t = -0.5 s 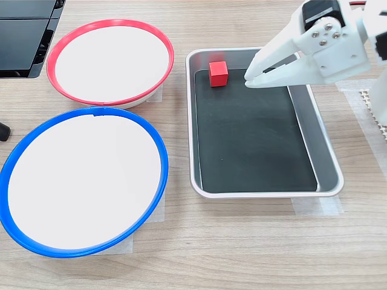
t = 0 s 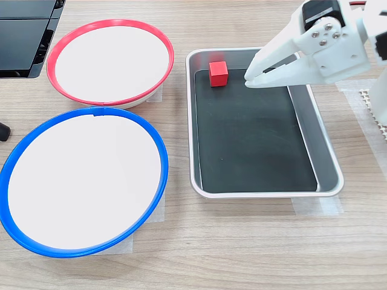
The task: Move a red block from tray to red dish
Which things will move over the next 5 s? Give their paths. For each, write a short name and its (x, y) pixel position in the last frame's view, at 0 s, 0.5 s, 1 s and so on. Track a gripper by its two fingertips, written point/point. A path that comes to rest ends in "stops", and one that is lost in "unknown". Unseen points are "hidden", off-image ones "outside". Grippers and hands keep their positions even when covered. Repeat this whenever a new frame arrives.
red block: (218, 74) (218, 74) (218, 74) (218, 74) (218, 74) (225, 73) (206, 71) (147, 73) (108, 78) (102, 83) (102, 83)
white robot gripper: (246, 79)/(246, 85) (246, 80)/(247, 85) (247, 82)/(249, 86) (238, 54)/(245, 55) (207, 65)/(234, 63) (213, 74)/(238, 71) (194, 74)/(218, 70) (136, 75)/(160, 70) (101, 57)/(118, 55) (134, 42)/(139, 45) (219, 73)/(220, 79)

